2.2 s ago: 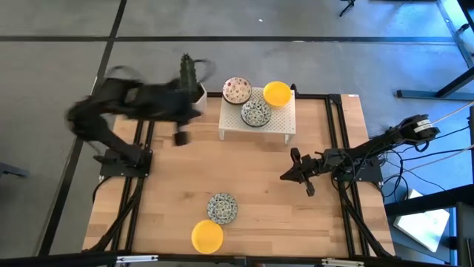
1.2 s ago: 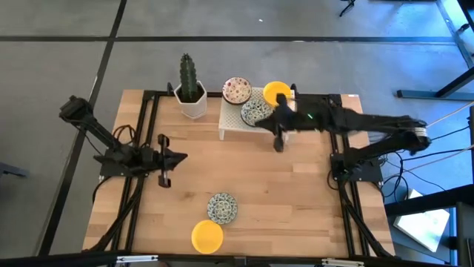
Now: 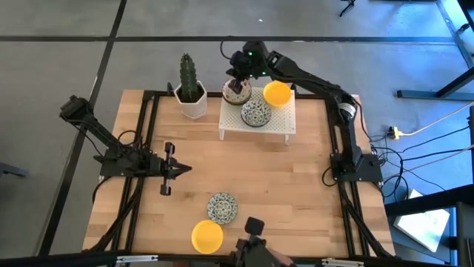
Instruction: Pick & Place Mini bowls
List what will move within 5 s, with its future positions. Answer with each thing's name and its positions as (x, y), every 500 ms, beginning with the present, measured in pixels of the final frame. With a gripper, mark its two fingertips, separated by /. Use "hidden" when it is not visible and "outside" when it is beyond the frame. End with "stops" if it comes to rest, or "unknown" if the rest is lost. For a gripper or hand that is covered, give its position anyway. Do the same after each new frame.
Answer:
robot's left gripper: (192, 169)/(192, 169) (192, 173)/(192, 174) (191, 173)/(191, 173) (191, 175)/(191, 176) (191, 173)/(191, 174) (191, 170)/(191, 171) (189, 178)/(189, 178) (187, 183)/(187, 183) (187, 184)/(187, 184) (190, 171)/(190, 171) (188, 153)/(188, 153)
robot's right gripper: (227, 71)/(228, 70) (239, 86)/(239, 86) (246, 84)/(246, 84) (249, 86)/(249, 86) (251, 92)/(251, 91) (238, 72)/(238, 72) (233, 78)/(233, 77) (235, 169)/(235, 169) (239, 219)/(238, 219) (245, 224)/(245, 224) (240, 196)/(240, 195)

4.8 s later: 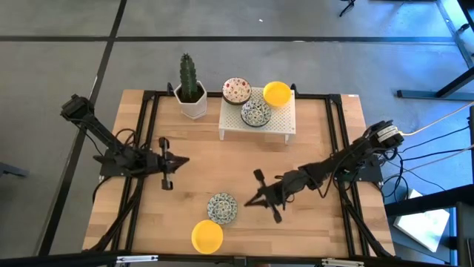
blue-green patterned mini bowl: (222, 208) (222, 208) (222, 208) (222, 208) (222, 208) (222, 208) (222, 208) (222, 208) (225, 208) (228, 207) (232, 202)
robot's left gripper: (190, 159)/(190, 160) (188, 150)/(188, 151) (190, 161)/(190, 162) (188, 163)/(188, 164) (183, 184)/(183, 185) (183, 188)/(183, 188) (186, 190)/(186, 191) stops
robot's right gripper: (244, 207)/(244, 207) (239, 192)/(239, 189) (240, 191)/(240, 180) (234, 198)/(234, 185) (236, 197)/(237, 184) (227, 183)/(231, 171) (225, 192)/(228, 181) (225, 199)/(226, 188) (226, 206)/(228, 195) (226, 201)/(227, 197) (231, 191)/(231, 190)

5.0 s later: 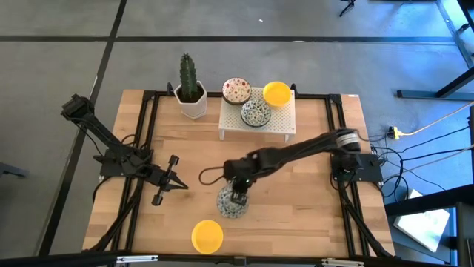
blue-green patterned mini bowl: (232, 202) (256, 168) (266, 154) (265, 146) (261, 124) (257, 108) (255, 107) (255, 110) stops
robot's left gripper: (188, 189)/(188, 189) (192, 185)/(192, 185) (196, 159)/(196, 159) (196, 162)/(196, 163) (196, 164)/(196, 164) (196, 168)/(196, 168) (195, 172)/(195, 172) stops
robot's right gripper: (231, 191)/(231, 190) (254, 155)/(255, 154) (266, 140)/(267, 139) (267, 132)/(267, 131) (265, 113)/(265, 113) (261, 96)/(261, 96) (260, 99)/(261, 99) (262, 104)/(262, 103) (261, 107)/(263, 106) (257, 102)/(262, 98) (260, 96)/(264, 92)

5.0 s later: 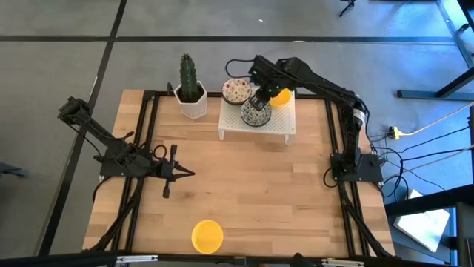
robot's right gripper: (260, 96)/(264, 92) (261, 94)/(261, 94) (259, 97)/(259, 97) (251, 111)/(251, 111) (250, 116)/(250, 116) (258, 107)/(258, 107) (264, 115)/(264, 115) (265, 119)/(265, 118) (256, 114)/(256, 114) (277, 161)/(277, 161) (282, 168)/(282, 168)

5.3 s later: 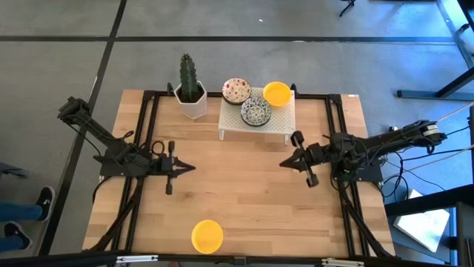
robot's left gripper: (196, 168)/(196, 168) (197, 155)/(197, 155) (196, 160)/(196, 160) (195, 169)/(195, 169) (198, 169)/(198, 170) (203, 196)/(203, 197) (210, 216)/(210, 218) (214, 227)/(209, 237) (216, 224)/(211, 234) (217, 223)/(213, 233) (217, 217)/(212, 227)
robot's right gripper: (281, 164)/(281, 164) (279, 166)/(279, 166) (294, 167)/(294, 166) (296, 164)/(296, 164) (290, 168)/(290, 168) (291, 171)/(290, 170) (292, 170)/(291, 169) (295, 167)/(295, 166) (291, 172)/(291, 172) (288, 179)/(288, 178) (288, 179)/(288, 179)

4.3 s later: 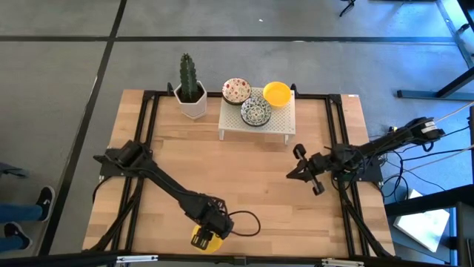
yellow mini bowl: (207, 236) (208, 234) (209, 232) (210, 228) (208, 230) (194, 219) (188, 194) (198, 185) (208, 164) (222, 136) (248, 98)
robot's left gripper: (215, 224)/(211, 233) (213, 228)/(208, 238) (217, 211)/(212, 220) (209, 211)/(206, 217) (215, 215)/(213, 220) (204, 209)/(204, 209) (193, 181)/(193, 181) (205, 173)/(205, 173) (208, 153)/(208, 153) (221, 123)/(221, 123) (245, 84)/(245, 84)

